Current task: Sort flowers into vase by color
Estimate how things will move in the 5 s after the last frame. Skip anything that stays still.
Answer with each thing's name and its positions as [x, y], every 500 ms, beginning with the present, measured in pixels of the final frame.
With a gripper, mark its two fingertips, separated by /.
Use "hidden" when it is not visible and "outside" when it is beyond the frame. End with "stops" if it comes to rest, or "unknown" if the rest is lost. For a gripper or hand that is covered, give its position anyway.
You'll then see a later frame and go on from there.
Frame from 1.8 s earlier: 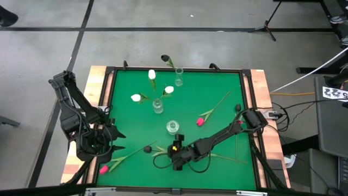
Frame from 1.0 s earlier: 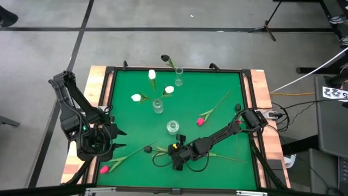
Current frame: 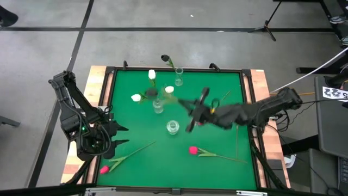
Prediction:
black tulip: [172, 100] [198, 54] [191, 51] [182, 50] [178, 51] [178, 52] [180, 54] [177, 63] [178, 60] [179, 57] [179, 57]
robot's left gripper: [129, 131]/[129, 140] [128, 122]/[130, 131] [125, 112]/[129, 120] [125, 108]/[130, 115] [126, 105]/[131, 112] stops
robot's right gripper: [177, 99]/[178, 99] [198, 56]/[198, 56] [188, 55]/[188, 54] [181, 52]/[181, 52] [178, 54]/[178, 54] [177, 57]/[177, 56] [178, 59]/[180, 57] [177, 64]/[179, 58] [186, 68]/[185, 64] [205, 72]/[203, 70] [222, 94]/[222, 93]

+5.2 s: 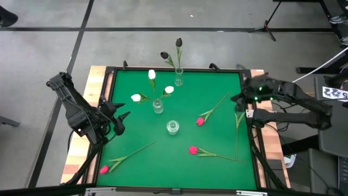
robot's right gripper: [230, 100]/[230, 99] [231, 119]/[231, 118] [233, 133]/[239, 128] [230, 135]/[238, 131] [231, 137]/[237, 134] [229, 137]/[230, 137] [235, 134]/[237, 133] [237, 136]/[243, 132] [236, 135]/[240, 133] [233, 133]/[233, 133] [242, 132]/[242, 132]

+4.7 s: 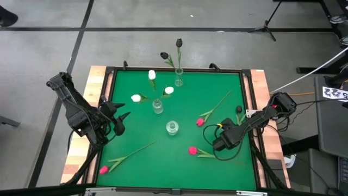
black tulip: [239, 127] [239, 127] [234, 126] [226, 125] [226, 125] [226, 125] [226, 125] [224, 122] [217, 114] [213, 113] [212, 115]
robot's right gripper: [238, 131]/[238, 131] [244, 133]/[244, 133] [235, 134]/[235, 134] [220, 128]/[220, 128] [218, 129]/[226, 126] [217, 125]/[226, 123] [228, 127]/[235, 124] [235, 128]/[236, 128] [223, 118]/[223, 118] [210, 111]/[210, 111] [215, 117]/[218, 116]

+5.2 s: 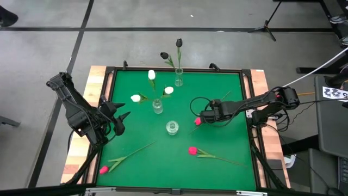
black tulip: [212, 115] [212, 115] [212, 115] [212, 113] [208, 108] [203, 91] [188, 74] [175, 49] [173, 43] [182, 50] [184, 53]
pink tulip: [210, 111] [210, 111] [210, 111] [202, 110] [194, 109] stops
robot's left gripper: [125, 104]/[130, 112] [125, 104]/[130, 112] [125, 104]/[130, 112] [125, 104]/[130, 112] [125, 104]/[130, 112] [125, 105]/[130, 112] [125, 104]/[130, 112] [125, 104]/[130, 112] [125, 104]/[130, 112] [126, 99]/[131, 106] [126, 96]/[132, 103]
robot's right gripper: [210, 116]/[215, 115] [209, 116]/[216, 116] [206, 119]/[214, 120] [209, 120]/[211, 120] [208, 117]/[208, 117] [204, 101]/[204, 101] [197, 81]/[197, 81] [174, 55]/[174, 55] [175, 46]/[175, 46] [181, 55]/[181, 55] [184, 56]/[184, 56]

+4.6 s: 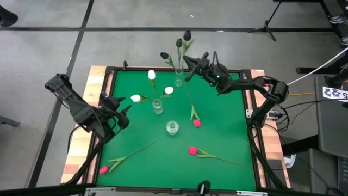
black tulip: [184, 51] [184, 53] [184, 55] [183, 57] [182, 59] [181, 61] [181, 59] [181, 58] [182, 58] [182, 58] [178, 61]
robot's right gripper: [184, 55]/[184, 55] [184, 57]/[184, 57] [183, 58]/[183, 58] [181, 62]/[183, 60] [179, 63]/[183, 59] [191, 65]/[193, 60] [203, 94]/[202, 88] [197, 103]/[199, 97] [192, 109]/[195, 104] [192, 112]/[195, 107] [192, 114]/[193, 113]

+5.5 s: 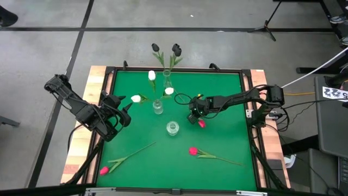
pink tulip: [191, 110] [197, 107] [201, 88] [198, 81] [185, 97] [176, 105] [172, 102] stops
robot's left gripper: [126, 97]/[132, 103] [126, 97]/[132, 103] [126, 96]/[132, 103] [132, 100]/[135, 110] [134, 103]/[133, 111] [146, 106]/[143, 112] [160, 113]/[155, 119] [162, 107]/[159, 112] [167, 108]/[165, 113] [169, 110]/[167, 113] [169, 110]/[169, 111]
robot's right gripper: [195, 116]/[195, 116] [200, 112]/[200, 112] [204, 88]/[204, 88] [196, 78]/[196, 78] [192, 97]/[192, 97] [181, 101]/[181, 101] [177, 99]/[177, 99] [176, 98]/[176, 98] [174, 99]/[174, 99] [173, 99]/[173, 99] [173, 97]/[173, 96]

